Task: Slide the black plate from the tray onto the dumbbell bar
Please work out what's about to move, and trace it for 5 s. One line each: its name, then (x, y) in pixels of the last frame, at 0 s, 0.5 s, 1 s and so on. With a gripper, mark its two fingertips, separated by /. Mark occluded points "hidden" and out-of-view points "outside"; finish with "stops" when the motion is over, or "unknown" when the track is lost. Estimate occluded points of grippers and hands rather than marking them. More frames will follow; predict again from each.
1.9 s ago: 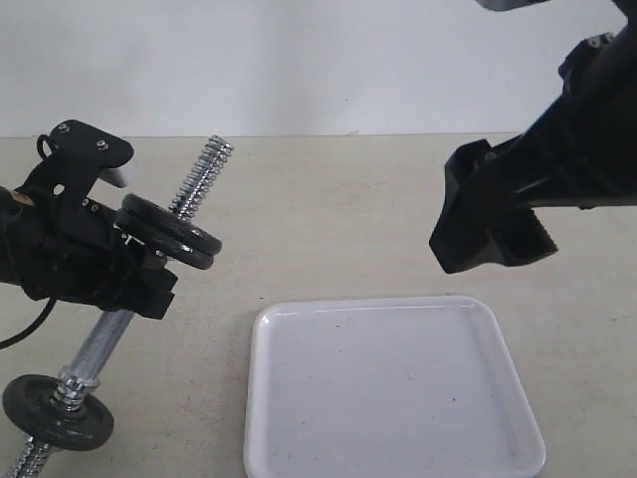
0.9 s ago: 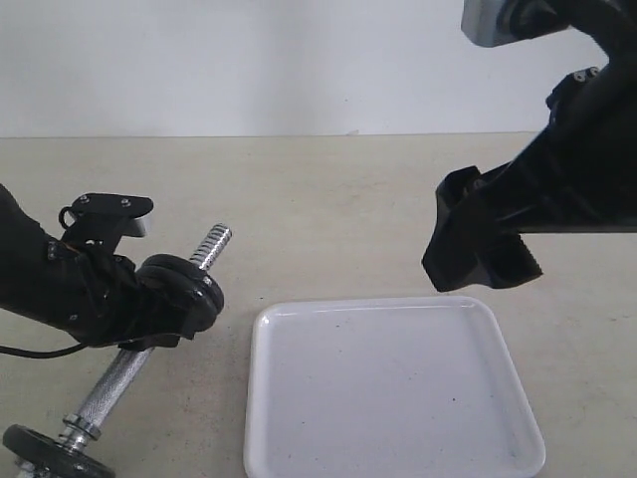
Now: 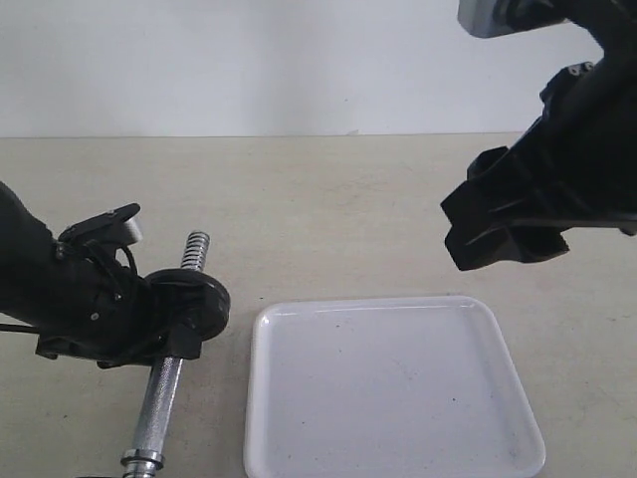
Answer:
dumbbell with black plates: (164, 384) (167, 384) (180, 383) (185, 386) (190, 380) (187, 378) (182, 378) (178, 378) (183, 378) (213, 374) (228, 373)
white tray: (388, 391) (388, 391) (388, 391) (388, 391) (388, 391) (388, 391) (388, 391) (388, 391) (389, 392) (393, 393) (401, 394)
robot's left gripper: (177, 350)/(200, 344) (180, 350)/(203, 343) (194, 350)/(217, 343) (195, 355)/(218, 348) (203, 350)/(225, 344) (193, 357)/(239, 345) (191, 363)/(243, 348) (191, 364)/(243, 349) (191, 363)/(244, 349) (200, 326)/(252, 311) (200, 331)/(252, 317)
robot's right gripper: (453, 251)/(521, 225) (446, 256)/(514, 232) (443, 289)/(509, 264) (439, 290)/(505, 265) (438, 288)/(501, 260) (437, 289)/(500, 260) stops

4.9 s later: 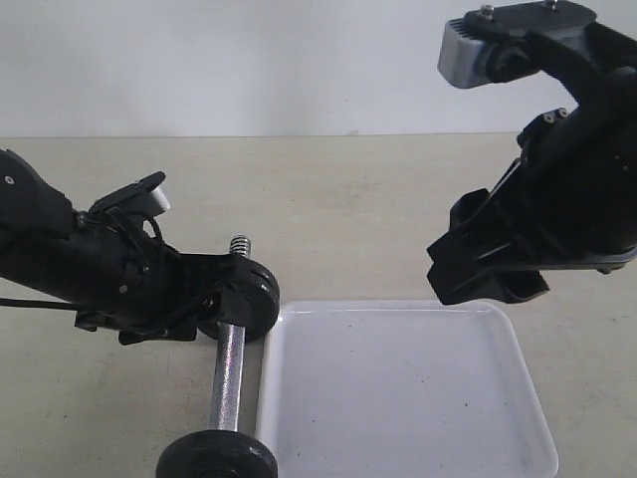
robot's left gripper: (200, 330)/(252, 316) (200, 331)/(252, 317) (207, 302)/(255, 290) outside outside outside outside outside outside outside outside
robot's right gripper: (434, 285)/(497, 256) (434, 285)/(497, 256) (434, 246)/(461, 233) outside outside outside outside outside (635, 342)/(635, 342) (628, 350)/(628, 350) (628, 350)/(628, 350)

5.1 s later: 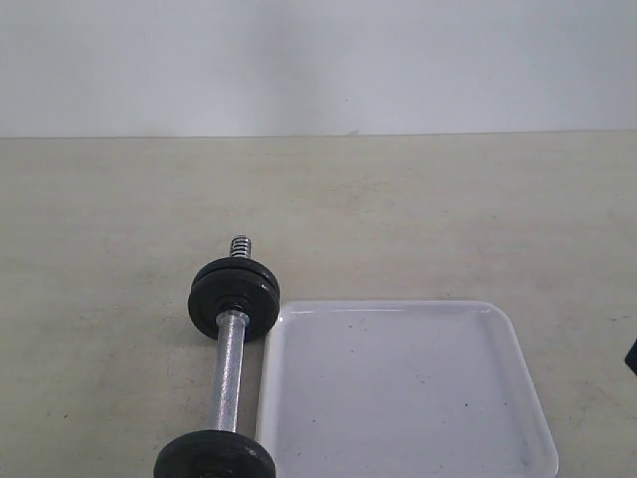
robot's right gripper: (628, 350)/(628, 350) (625, 353)/(625, 353) (625, 353)/(625, 353) (625, 353)/(625, 353) (625, 353)/(625, 353) (625, 354)/(625, 354) (625, 354)/(625, 354) (625, 354)/(625, 354) (635, 342)/(635, 342) stops

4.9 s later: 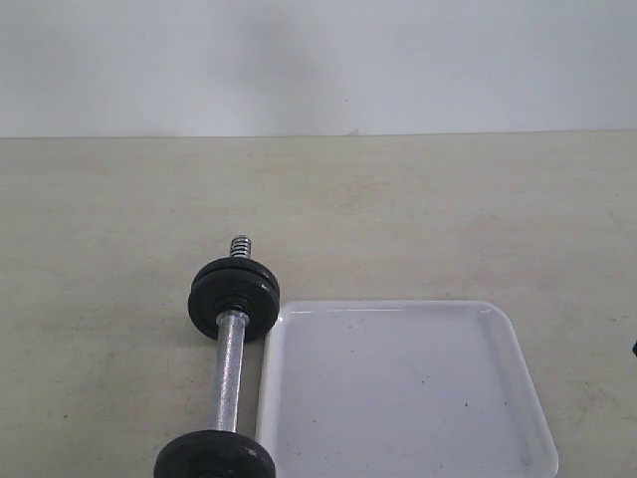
robot's right gripper: (635, 340)/(635, 340) (635, 340)/(635, 340) (635, 340)/(635, 340) (635, 340)/(635, 340) (635, 340)/(635, 340) outside outside outside outside outside outside

